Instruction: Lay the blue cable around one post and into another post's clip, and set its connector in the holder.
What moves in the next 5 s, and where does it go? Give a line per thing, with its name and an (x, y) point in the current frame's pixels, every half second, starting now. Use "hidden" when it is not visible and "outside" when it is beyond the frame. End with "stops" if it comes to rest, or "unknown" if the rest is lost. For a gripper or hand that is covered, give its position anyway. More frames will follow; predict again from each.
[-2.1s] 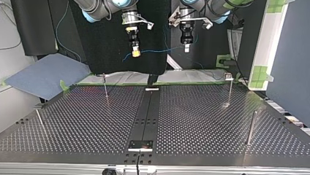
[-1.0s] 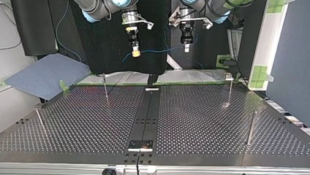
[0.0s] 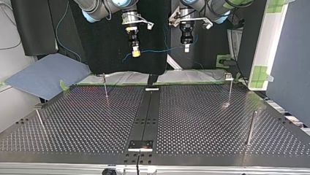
blue cable: (170, 50) (170, 50) (171, 49) (173, 47) (172, 45) (172, 46) (172, 46) (172, 55) (175, 64) (183, 75) (197, 83)
robot's left gripper: (187, 51) (187, 51) (187, 51) (187, 51) (183, 44) (183, 44) (185, 49) (190, 62) (199, 69) (219, 84) (240, 94)
robot's right gripper: (136, 53) (136, 53) (139, 51) (144, 45) (144, 45) (144, 45) (144, 46) (139, 54) (139, 65) (143, 74) (149, 81)

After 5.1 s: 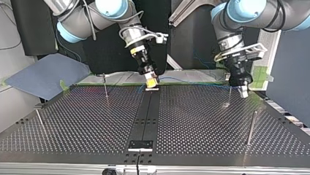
blue cable: (200, 84) (214, 90) (214, 103) (217, 111) (220, 116) (224, 121) (220, 120) (216, 119) (211, 118) (206, 115) (202, 112)
robot's left gripper: (245, 96) (287, 108) (280, 122) (292, 124) (303, 136) (294, 141) (287, 139) (273, 134) (261, 127) (252, 127) (254, 124)
robot's right gripper: (152, 82) (159, 88) (160, 102) (158, 112) (163, 116) (166, 118) (166, 115) (162, 115) (157, 108) (152, 101) (144, 96)

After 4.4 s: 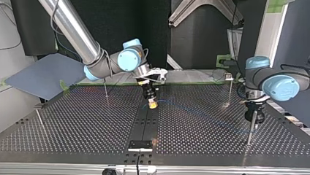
blue cable: (207, 116) (203, 113) (198, 110) (194, 107) (189, 103) (185, 99) (183, 95) (181, 92) (181, 91) stops
robot's left gripper: (254, 127) (253, 125) (254, 122) (251, 122) (250, 122) (249, 122) (248, 122) (247, 121) stops
robot's right gripper: (153, 102) (146, 96) (135, 92) (121, 85) (108, 78) (104, 65) (100, 52) (96, 54) (85, 57) (78, 59) (80, 68)

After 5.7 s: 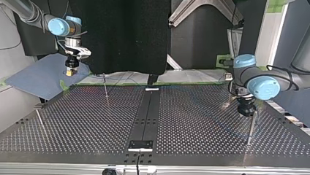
robot's left gripper: (248, 118) (246, 115) (251, 108) (262, 98) (290, 106) outside outside (269, 115) (261, 104) (258, 95) (268, 91)
robot's right gripper: (72, 73) (77, 68) (78, 68) (78, 69) (79, 69) (80, 69) (80, 69) (81, 70) stops

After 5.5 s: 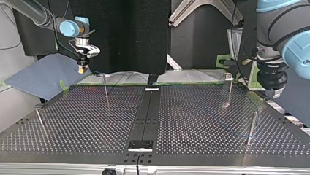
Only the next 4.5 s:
robot's left gripper: (271, 90) (269, 92) (253, 97) (215, 88) (191, 75) (171, 56) (158, 47) (150, 45) (151, 56) (151, 62)

